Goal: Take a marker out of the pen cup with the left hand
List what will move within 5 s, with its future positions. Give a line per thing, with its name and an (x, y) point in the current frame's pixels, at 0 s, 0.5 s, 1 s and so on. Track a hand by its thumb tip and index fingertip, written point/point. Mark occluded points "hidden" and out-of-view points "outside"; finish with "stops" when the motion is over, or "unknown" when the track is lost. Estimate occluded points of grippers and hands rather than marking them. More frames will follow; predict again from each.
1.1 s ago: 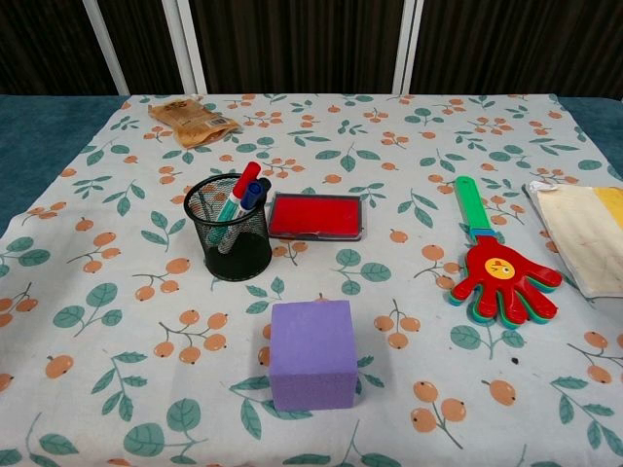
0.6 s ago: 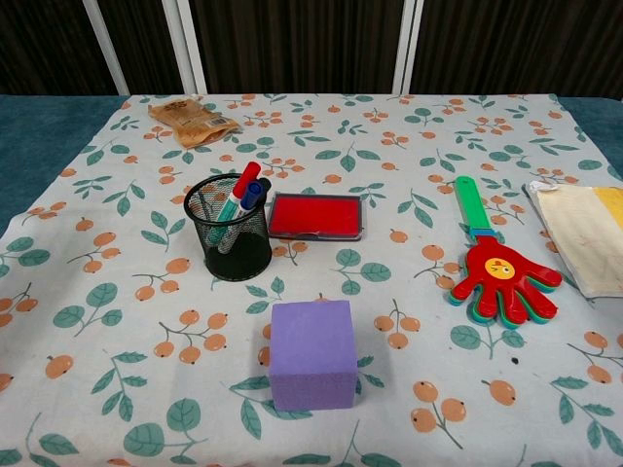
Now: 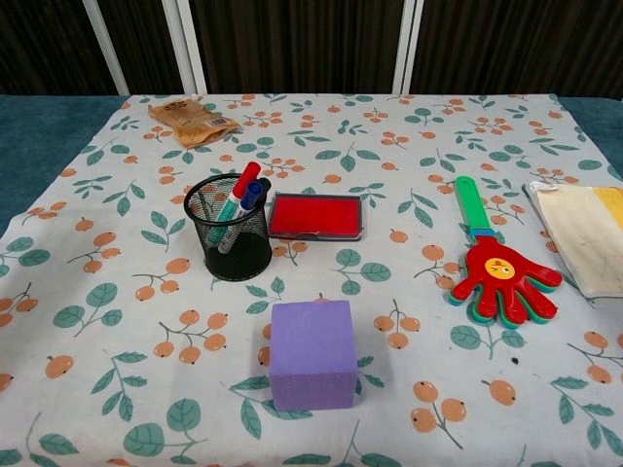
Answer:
left robot hand: outside outside (93, 196)/(137, 135) (172, 199)/(206, 149) (210, 191)/(236, 151) (238, 187)/(253, 161) (242, 179)/(251, 163) (242, 182)/(248, 166) (243, 184)/(248, 169) (244, 186)/(249, 171) (247, 189)/(251, 173)

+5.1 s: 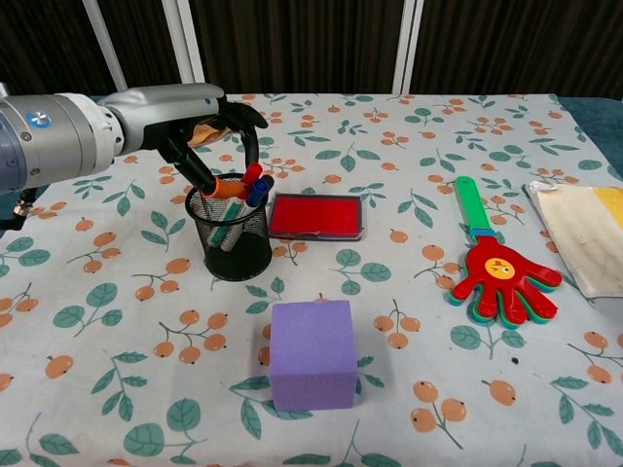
green marker with red cap: (235, 204) (236, 205) (236, 180) (180, 109) (109, 119) (109, 181) (145, 201) (178, 212) (198, 224) stops
white marker with blue cap: (244, 215) (244, 215) (237, 218) (230, 220) stops
marker with black cap: (248, 209) (248, 208) (244, 212) (240, 217) stops
left robot hand: (247, 190)/(251, 173) (247, 193)/(250, 175) (241, 168)/(246, 147) (173, 86)/(177, 61) (92, 90)/(98, 70) (91, 153)/(100, 137) (132, 174)/(138, 160) (145, 159)/(151, 128) (142, 143)/(149, 96) outside outside

